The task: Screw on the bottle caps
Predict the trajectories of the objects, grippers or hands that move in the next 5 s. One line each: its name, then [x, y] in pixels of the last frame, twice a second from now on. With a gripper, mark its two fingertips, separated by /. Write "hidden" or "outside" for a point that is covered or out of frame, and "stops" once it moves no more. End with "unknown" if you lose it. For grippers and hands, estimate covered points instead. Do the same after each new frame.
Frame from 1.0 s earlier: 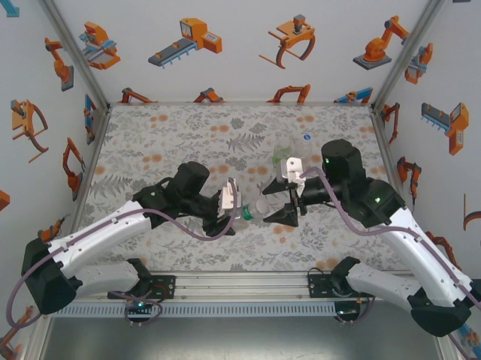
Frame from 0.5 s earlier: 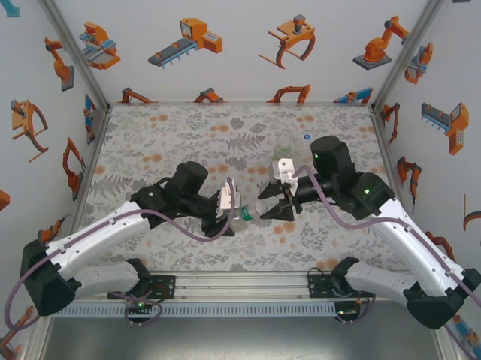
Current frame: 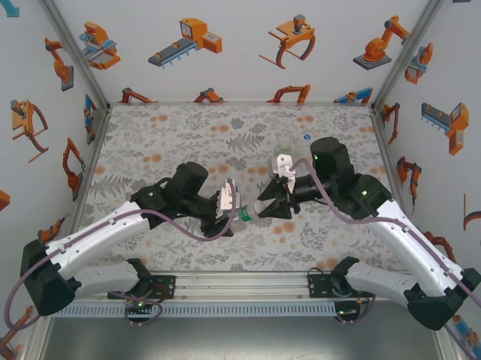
clear bottle with white cap and green neck band: [240, 218] [241, 212] [242, 208] [242, 205] [241, 203] [239, 197] [241, 183] [249, 173] [257, 162] [263, 154] [263, 154]
robot's left gripper: [242, 215]/[241, 230] [241, 208]/[241, 224] [240, 203]/[242, 218] [240, 199]/[243, 214] [239, 197]/[242, 212] [234, 187]/[240, 210] [222, 190]/[229, 216] [218, 194]/[227, 218] [218, 193]/[228, 217] [216, 192]/[227, 216] [219, 183]/[233, 206]
robot's right gripper: [254, 207]/[253, 194] [253, 188]/[257, 181] [257, 176]/[265, 176] [253, 180]/[264, 183] [251, 179]/[259, 181] [246, 173]/[255, 175] [242, 153]/[253, 152] [246, 133]/[257, 131] [256, 129]/[267, 127] [254, 130]/[268, 128] [251, 121]/[278, 115]

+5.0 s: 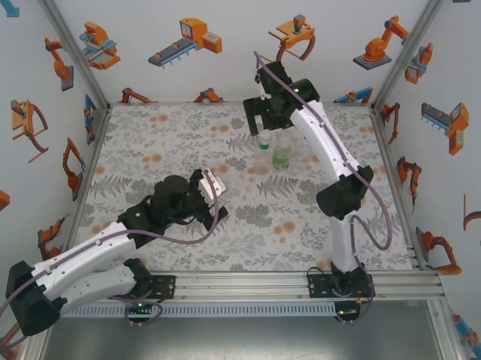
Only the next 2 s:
robot's left gripper: [219, 183]/[233, 206] [190, 160]/[215, 175] [149, 164]/[177, 167] [141, 172]/[167, 172] [141, 170]/[166, 169]
robot's right gripper: [251, 120]/[279, 115] [288, 138]/[319, 129] [318, 171]/[347, 168] [325, 172]/[351, 175] [325, 170]/[350, 173]

